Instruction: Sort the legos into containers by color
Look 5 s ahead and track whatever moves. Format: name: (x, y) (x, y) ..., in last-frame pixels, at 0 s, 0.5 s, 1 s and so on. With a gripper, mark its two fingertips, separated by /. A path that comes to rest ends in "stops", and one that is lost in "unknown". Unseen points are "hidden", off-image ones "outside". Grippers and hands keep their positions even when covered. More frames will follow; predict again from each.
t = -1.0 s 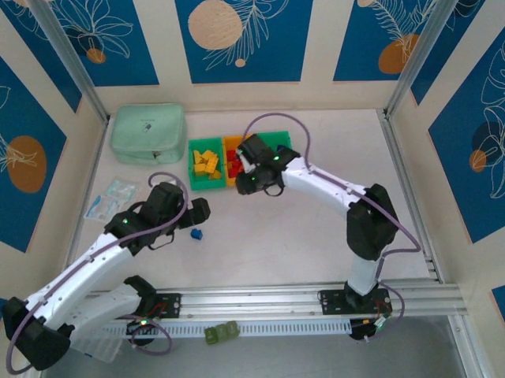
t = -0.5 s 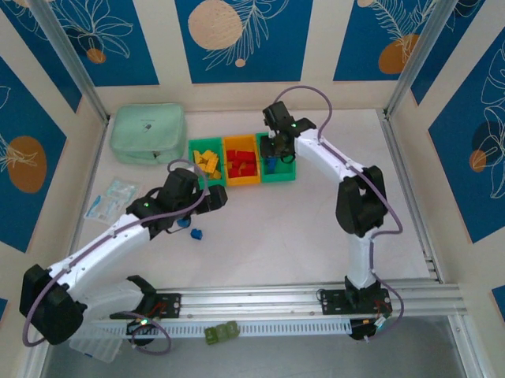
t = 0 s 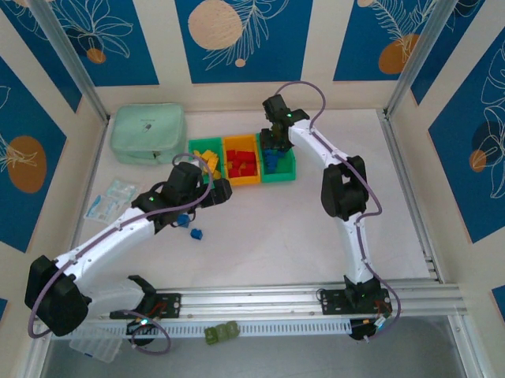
blue lego brick: (183, 221) (183, 221) hidden hidden (183, 221) hidden hidden hidden hidden hidden (283, 169)
robot's left gripper: (200, 195)/(226, 188) (193, 196)/(218, 189) (168, 215)/(194, 206) (153, 228)/(180, 216) (149, 230)/(176, 217) (149, 229)/(176, 217) (163, 222)/(190, 211) (194, 206)/(219, 198) (200, 197)/(225, 189) (196, 195)/(222, 188) (175, 211)/(202, 202)
robot's right gripper: (267, 145)/(280, 144) (250, 169)/(267, 165) (211, 206)/(228, 198) (183, 221)/(200, 209) (179, 224)/(192, 213) (186, 221)/(192, 216) (223, 191)/(231, 187) (273, 155)/(282, 154) (278, 151)/(289, 151) (270, 158)/(286, 157) (222, 208)/(240, 200)

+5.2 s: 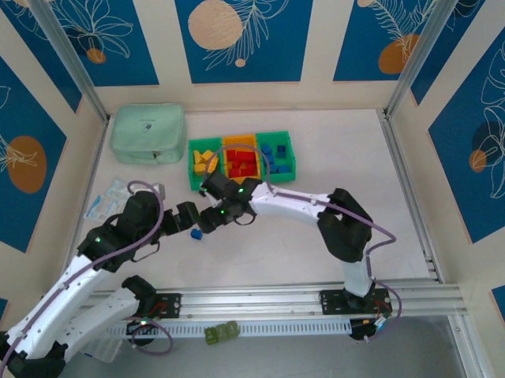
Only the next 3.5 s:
blue lego brick: (196, 234) hidden hidden hidden hidden hidden (280, 161) (280, 161)
robot's left gripper: (167, 219)/(193, 209) (156, 229)/(182, 217) (155, 230)/(182, 218) (158, 227)/(186, 216) (179, 205)/(206, 196) (192, 193)/(218, 185) (182, 187)/(207, 178) (136, 195)/(164, 187)
robot's right gripper: (207, 225)/(224, 214) (193, 237)/(206, 227) (197, 234)/(203, 228) (204, 212)/(210, 208) (271, 157)/(277, 157) (281, 147)/(291, 146) (282, 145)/(309, 144) (335, 181)/(363, 187)

